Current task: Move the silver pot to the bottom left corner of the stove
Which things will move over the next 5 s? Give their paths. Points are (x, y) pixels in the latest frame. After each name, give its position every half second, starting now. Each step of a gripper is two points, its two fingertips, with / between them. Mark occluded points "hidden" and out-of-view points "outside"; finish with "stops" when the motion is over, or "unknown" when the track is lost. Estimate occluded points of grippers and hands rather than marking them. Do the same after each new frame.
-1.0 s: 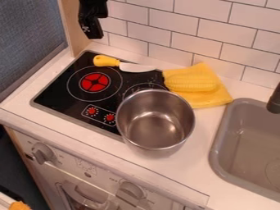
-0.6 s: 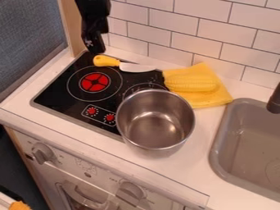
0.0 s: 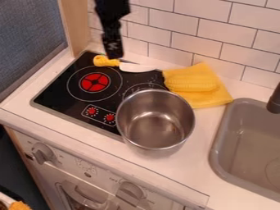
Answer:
silver pot: (155, 123) (155, 123) (155, 123) (148, 123) (143, 124) (146, 127) (151, 118) (127, 87) (98, 85) (70, 83) (63, 84)
black robot gripper: (115, 58)/(113, 48) (126, 83)/(117, 72) (127, 117)/(113, 99) (133, 122)/(117, 104) (137, 122)/(124, 107) (136, 115)/(128, 108) (140, 105)/(133, 99) (114, 76)/(107, 72) (86, 77)/(80, 72) (59, 77)/(53, 72) (59, 80)/(47, 70)

